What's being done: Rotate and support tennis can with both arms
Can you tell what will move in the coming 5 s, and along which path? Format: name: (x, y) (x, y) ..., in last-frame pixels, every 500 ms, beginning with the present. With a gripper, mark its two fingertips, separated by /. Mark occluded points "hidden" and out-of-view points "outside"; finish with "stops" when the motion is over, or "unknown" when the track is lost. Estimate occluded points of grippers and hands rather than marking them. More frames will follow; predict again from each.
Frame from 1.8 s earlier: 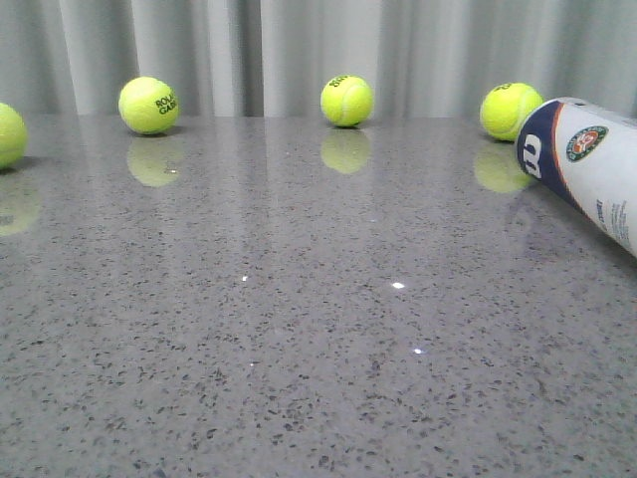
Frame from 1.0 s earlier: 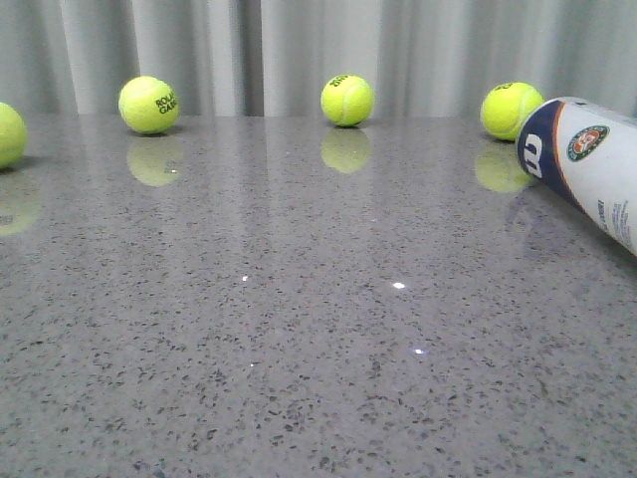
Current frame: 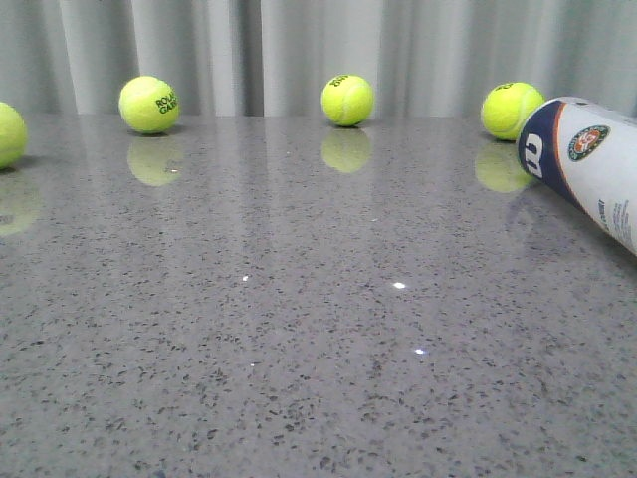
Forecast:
white and blue tennis can: (599, 166) (599, 166) (601, 166) (594, 138) (537, 117) (448, 124) (428, 155) (424, 174) (422, 185) stops
robot's right gripper: outside outside outside outside (605, 177)/outside (508, 233)/(496, 202) (495, 274)/(471, 238) (498, 278)/(471, 236) (499, 279)/(471, 236) (507, 262)/(477, 220) (540, 142)/(522, 113)

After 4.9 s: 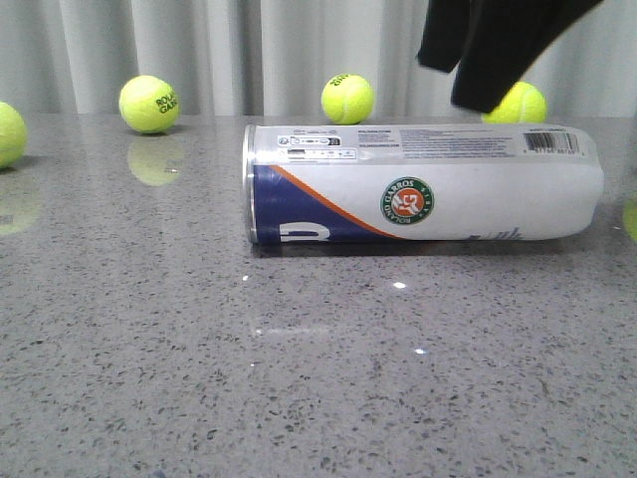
white and blue tennis can: (421, 184) (415, 177) (409, 169) (414, 176) (417, 179) (414, 176) (410, 170) (412, 173) (411, 171) (413, 172) (418, 163)
robot's left gripper: outside outside outside outside outside outside outside (79, 91)/(124, 29) (256, 160)/(290, 93) (320, 178)/(344, 119) (351, 132)/(354, 124)
robot's right gripper: (535, 174)/(507, 135) (572, 47)/(572, 47) outside outside outside outside stops

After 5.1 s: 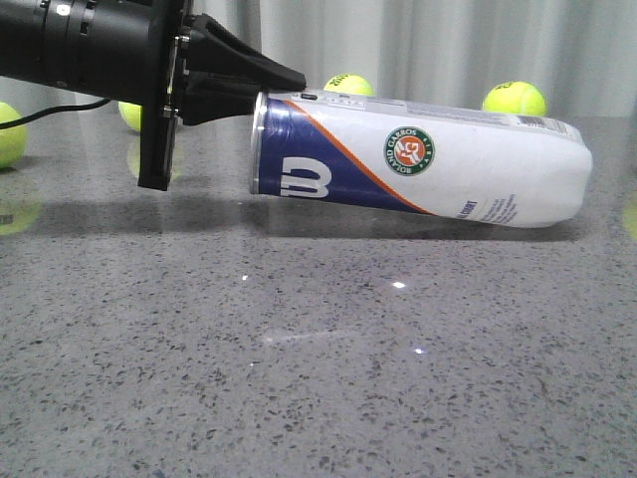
white and blue tennis can: (420, 158) (400, 94) (317, 49) (234, 5) (248, 41) (252, 69) (252, 89) (267, 94) (294, 94) (336, 79) (336, 87)
robot's left gripper: (354, 122)/(356, 116) (354, 51)/(355, 46) outside outside outside outside outside outside outside outside outside

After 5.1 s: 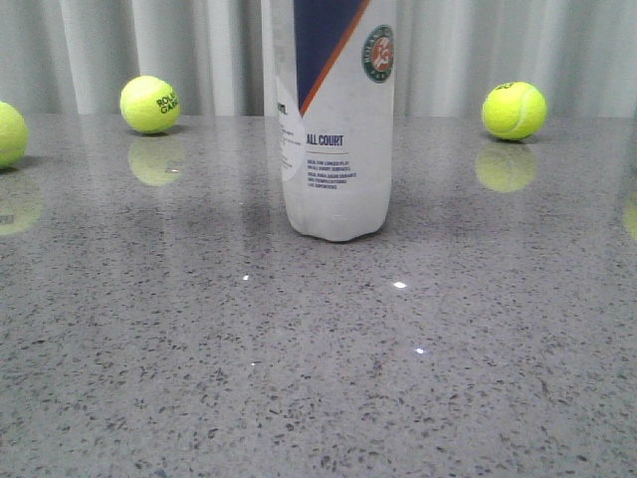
white and blue tennis can: (333, 90) (342, 89) (346, 89) (344, 89) (343, 89) (341, 89) (331, 90) stops

